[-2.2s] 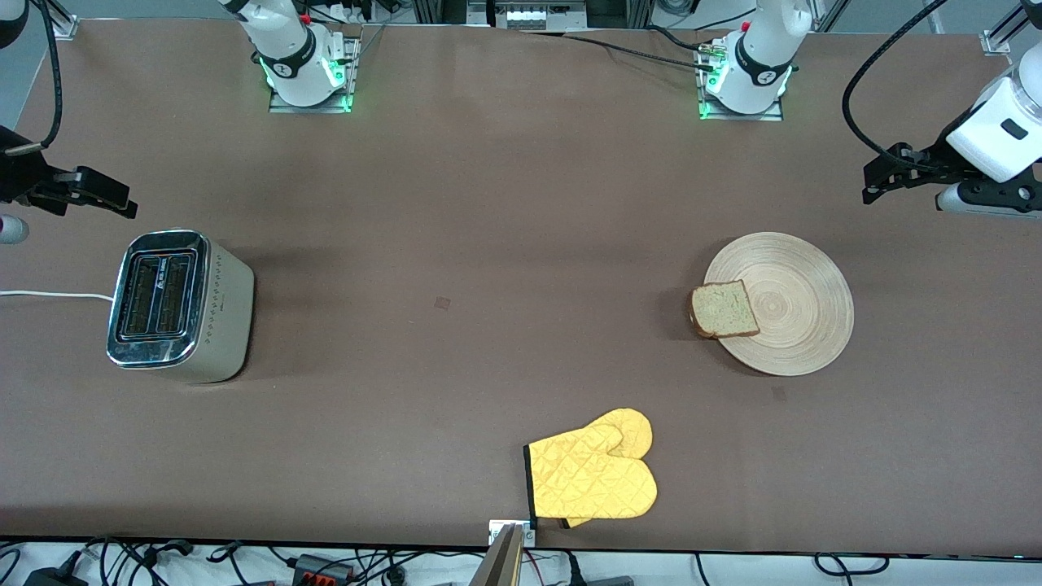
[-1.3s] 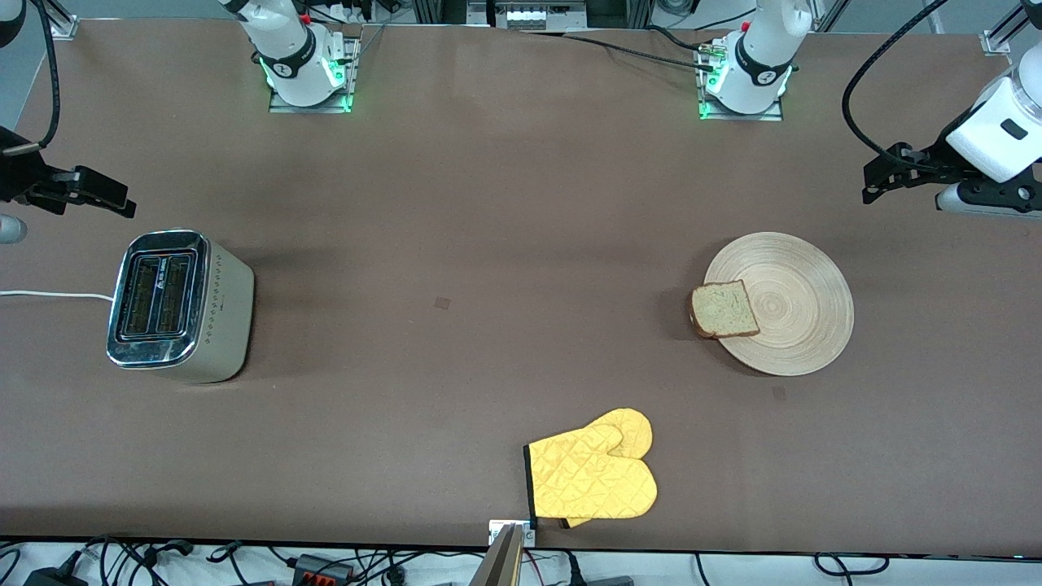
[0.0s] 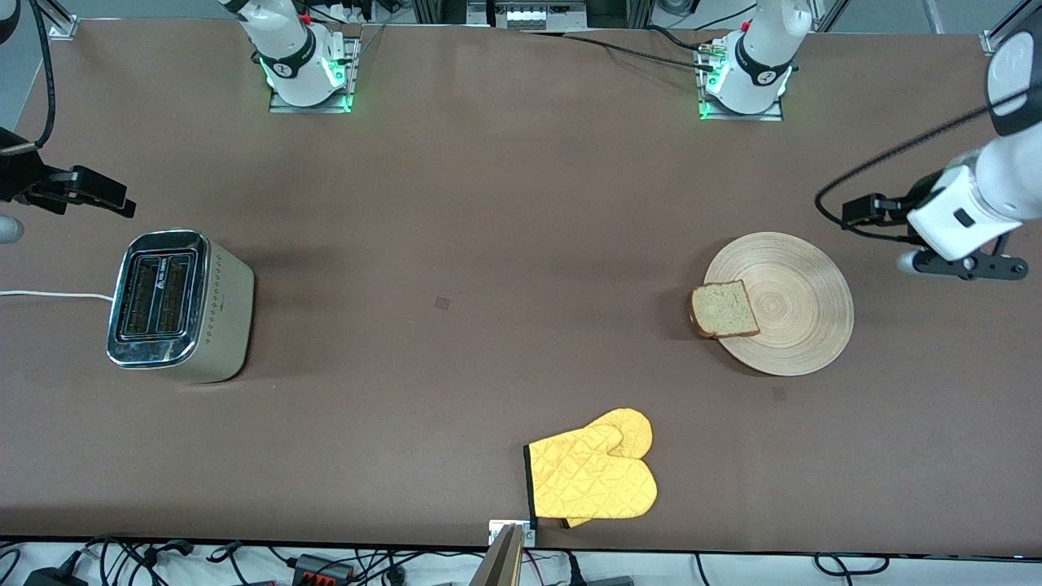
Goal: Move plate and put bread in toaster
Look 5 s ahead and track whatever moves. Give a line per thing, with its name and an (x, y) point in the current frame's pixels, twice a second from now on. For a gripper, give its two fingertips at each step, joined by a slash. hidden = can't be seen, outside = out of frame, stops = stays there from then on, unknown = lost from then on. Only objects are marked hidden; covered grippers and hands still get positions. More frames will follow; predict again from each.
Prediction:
round wooden plate: (778, 303) (778, 303) (778, 303) (778, 303) (778, 303) (778, 304) (769, 304) (714, 303) (626, 303) (548, 302) (527, 298)
slice of bread: (723, 309) (723, 309) (723, 309) (723, 309) (723, 309) (723, 311) (713, 311) (656, 309) (565, 309) (487, 309) (468, 306)
robot's left gripper: (845, 222)/(906, 227) (910, 250)/(949, 254) (905, 272)/(914, 280) (867, 293)/(868, 303) (833, 301)/(834, 305) (829, 301)/(829, 302) (826, 300)/(826, 301) (795, 305)/(795, 306) (688, 308)/(689, 310) (599, 298)/(600, 299) (556, 285)/(558, 286)

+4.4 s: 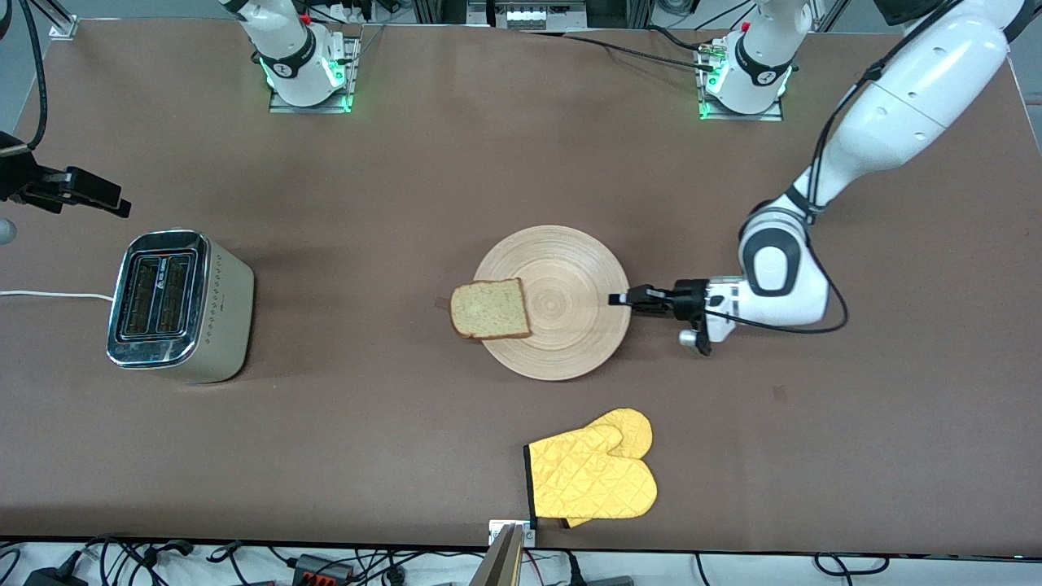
round wooden plate: (552, 303) (531, 298) (509, 294) stops
slice of bread: (490, 309) (471, 306) (452, 303) stops
robot's left gripper: (609, 301)/(611, 302) (560, 287)/(562, 288) (558, 287)/(560, 288) (561, 290)/(572, 295) (605, 298)/(613, 308) (681, 289)/(685, 305) (755, 266)/(772, 283) (781, 244)/(825, 260) (808, 236)/(871, 248) (869, 238)/(937, 237) (877, 217)/(946, 215)
robot's right gripper: (63, 207)/(125, 211) (62, 207)/(123, 211) (60, 207)/(121, 211) (81, 203)/(138, 205) (106, 202)/(159, 204) (176, 233)/(222, 230) (285, 279)/(321, 274) (342, 277)/(370, 267) (377, 294)/(398, 276) (387, 307)/(410, 289) (391, 312)/(415, 295)

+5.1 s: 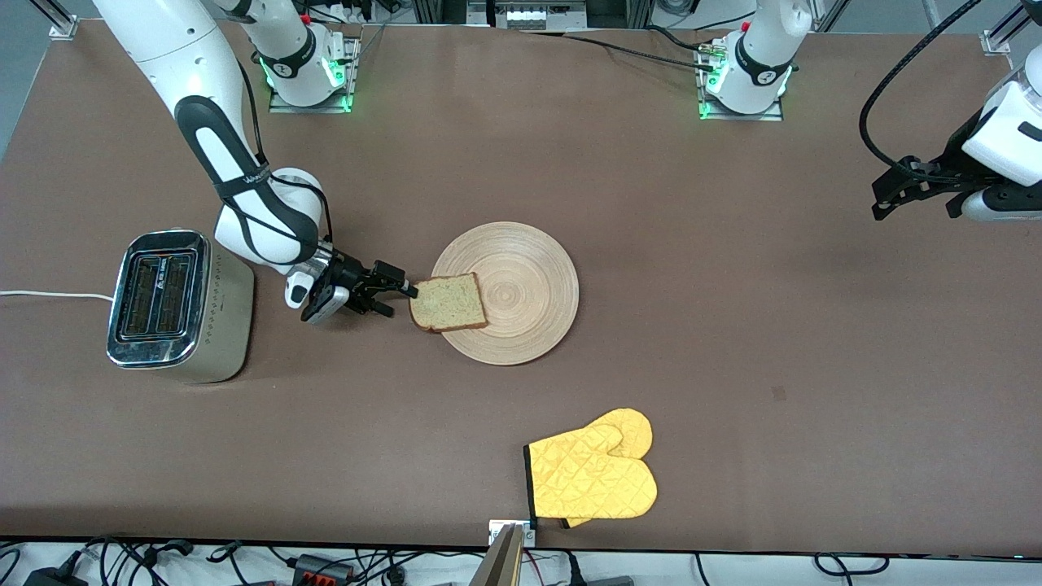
slice of bread: (448, 303) (448, 303) (448, 303) (448, 303) (448, 304) (444, 306) (424, 313) (405, 321) (345, 294) (225, 234) (134, 235)
robot's right gripper: (392, 312)/(415, 294) (393, 310)/(417, 293) (397, 314)/(421, 298) (400, 313)/(424, 298) (413, 313)/(427, 304) (417, 314)/(425, 308) (411, 320)/(414, 318) (394, 333)/(396, 332) (318, 315)/(321, 314) (183, 240)/(188, 239) (104, 247)/(110, 246)

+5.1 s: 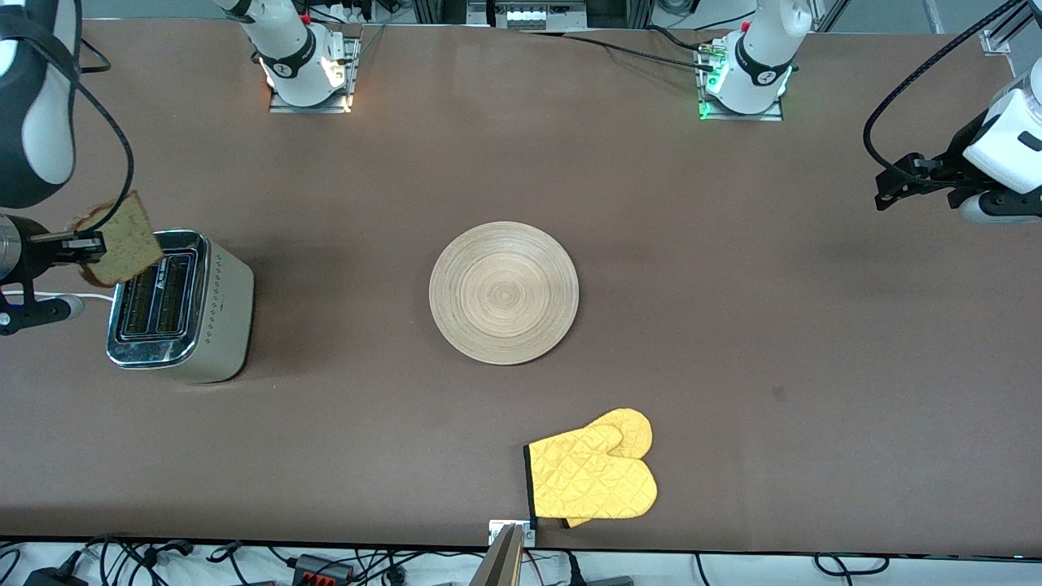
slice of bread: (117, 239) (124, 266) (131, 287) (138, 298) (144, 305) (150, 308) (154, 307) (157, 302) (160, 297) stops
robot's right gripper: (89, 255)/(96, 254) (98, 286)/(105, 284) (104, 299)/(111, 298) (116, 312)/(122, 310) (119, 321)/(125, 319) (134, 322)/(139, 321) (137, 323)/(143, 321) (121, 325)/(160, 315) (108, 322)/(171, 304) (88, 288)/(150, 273) (52, 276)/(114, 264)

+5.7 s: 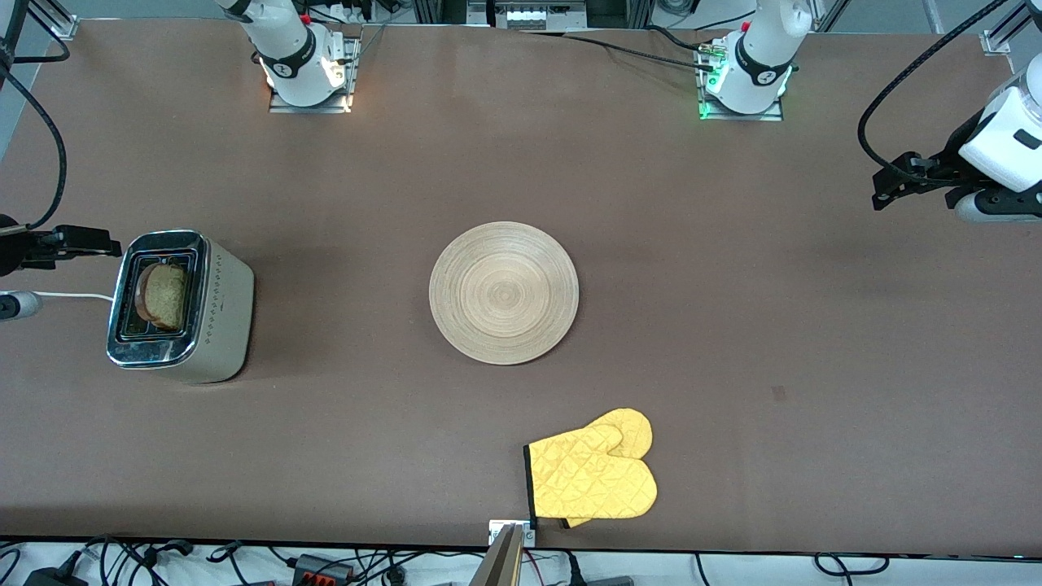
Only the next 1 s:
robot's right gripper: (56, 261)/(117, 249) (28, 245)/(94, 246) (36, 212)/(99, 219)

